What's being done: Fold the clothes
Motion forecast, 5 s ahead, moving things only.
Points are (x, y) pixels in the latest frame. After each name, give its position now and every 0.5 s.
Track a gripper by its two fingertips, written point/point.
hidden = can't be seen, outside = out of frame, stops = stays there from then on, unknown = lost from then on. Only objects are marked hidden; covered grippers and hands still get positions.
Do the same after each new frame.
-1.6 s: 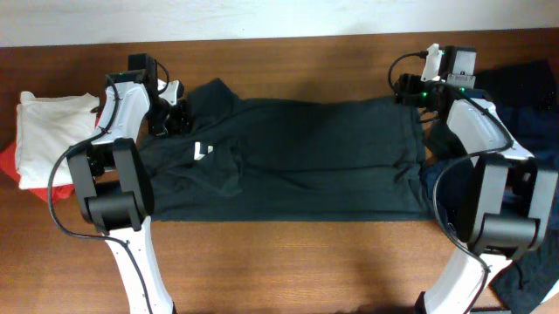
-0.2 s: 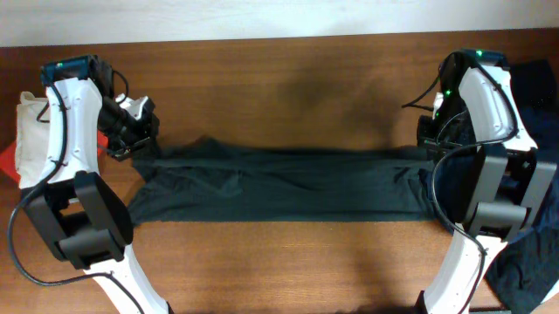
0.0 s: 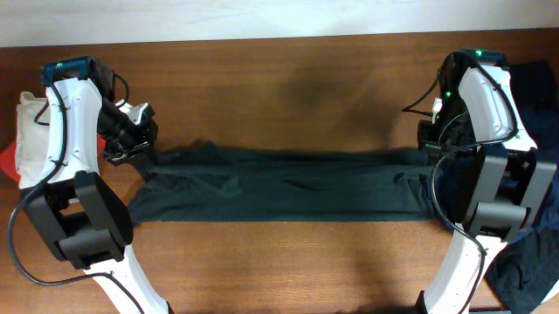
dark green T-shirt: (281, 185) (282, 187) (283, 188) (284, 189) (285, 189) (286, 189) (286, 188) (288, 188) (302, 183) (288, 184) (271, 185)
robot's left gripper: (162, 165)/(162, 165) (158, 208)/(158, 208) (143, 188)/(160, 183) (179, 192)/(195, 188) (164, 205)/(185, 203) (161, 187)/(161, 187) (143, 198)/(173, 195) (178, 177)/(204, 171) (162, 178)/(188, 169) (157, 175)/(183, 165) (157, 175)/(183, 165)
robot's right gripper: (430, 168)/(430, 168) (426, 192)/(426, 192) (420, 185)/(432, 188) (461, 200)/(470, 206) (423, 173)/(432, 180) (422, 174)/(432, 180) (421, 179)/(443, 189) (404, 184)/(425, 188) (437, 171)/(438, 171) (349, 166)/(351, 166) (311, 172)/(320, 171)

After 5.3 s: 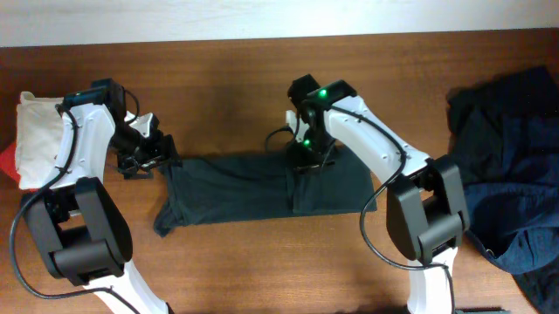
dark green T-shirt: (266, 186) (266, 186) (235, 183) (222, 182) (235, 182) (247, 183) stops
robot's left gripper: (156, 175)/(183, 165) (165, 193)/(193, 189) (188, 193)/(188, 193) (162, 167)/(162, 167) (252, 164)/(253, 164) (271, 164)/(284, 168) (186, 136)/(211, 131) (193, 152)/(219, 146) (202, 161)/(228, 157) (204, 182)/(229, 177) (204, 182)/(229, 177)
robot's right gripper: (296, 177)/(309, 174) (350, 168)/(375, 168) (350, 167)/(376, 167) (367, 163)/(396, 164) (367, 163)/(397, 164) (367, 164)/(397, 164) (309, 166)/(335, 161) (271, 174)/(285, 170) (280, 175)/(280, 174) (273, 182)/(290, 179) (274, 179)/(274, 179)

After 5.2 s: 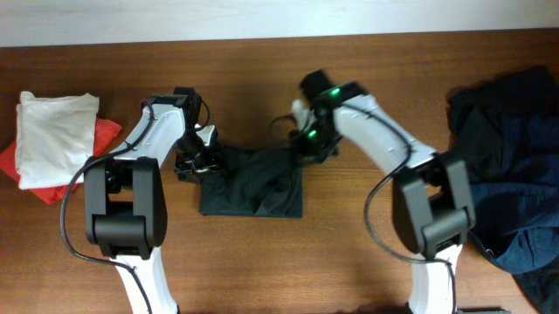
dark green T-shirt: (252, 182) (262, 178) (262, 178) (266, 177) (266, 177) (266, 177) (268, 177) stops
robot's left gripper: (204, 182)/(229, 177) (205, 182)/(230, 177) (205, 182)/(230, 177) (205, 182)/(230, 177) (205, 182)/(230, 178) (205, 183)/(230, 179) (205, 184)/(231, 179) (205, 184)/(231, 180) (205, 184)/(231, 180) (206, 185)/(231, 180) (202, 145)/(231, 144)
robot's right gripper: (295, 164)/(295, 164) (305, 184)/(322, 183) (272, 196)/(284, 194) (316, 193)/(317, 193) (307, 183)/(323, 181) (287, 192)/(300, 191) (319, 182)/(320, 182) (307, 163)/(322, 164) (300, 170)/(311, 170) (319, 164)/(319, 164) (333, 158)/(347, 162)

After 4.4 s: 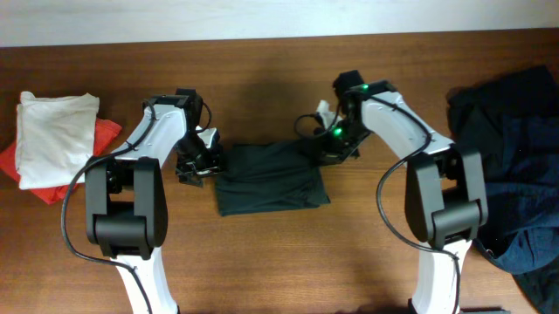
dark green T-shirt: (270, 177) (272, 177) (273, 177) (274, 178) (285, 175) (278, 166) (243, 147) (166, 132) (72, 124) (55, 127) (54, 132)
robot's left gripper: (205, 184)/(231, 180) (203, 164)/(230, 161) (207, 114)/(236, 119) (215, 137)/(243, 142) (211, 182)/(238, 182) (255, 121)/(277, 127) (296, 148)/(297, 148) (144, 82)/(145, 82) (52, 99)/(53, 98) outside/(35, 96) (113, 69)/(151, 69)
robot's right gripper: (313, 164)/(314, 164) (331, 157)/(343, 160) (283, 190)/(303, 189) (284, 206)/(304, 204) (335, 171)/(356, 169) (356, 146)/(379, 144) (358, 148)/(381, 147) (376, 144)/(400, 145) (376, 144)/(400, 145) (376, 145)/(400, 146) (354, 140)/(393, 144)

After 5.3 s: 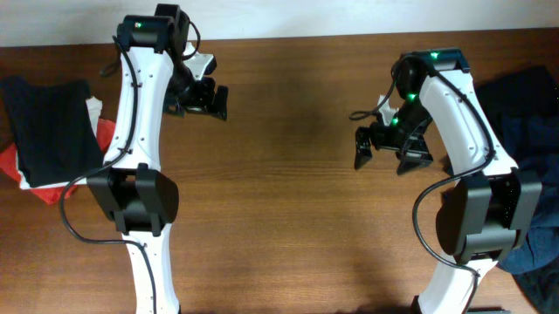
robot's left gripper: (188, 113)/(226, 117) (164, 161)/(209, 167) (133, 197)/(190, 209) (135, 202)/(190, 213) (135, 202)/(191, 214) (135, 203)/(191, 214) (135, 203)/(191, 214) (146, 199)/(196, 205) (151, 197)/(199, 201) stops
robot's right gripper: (357, 168)/(397, 173) (376, 172)/(421, 173) (396, 206)/(445, 203) (403, 194)/(454, 191) (395, 191)/(442, 188) (391, 194)/(437, 189) stops

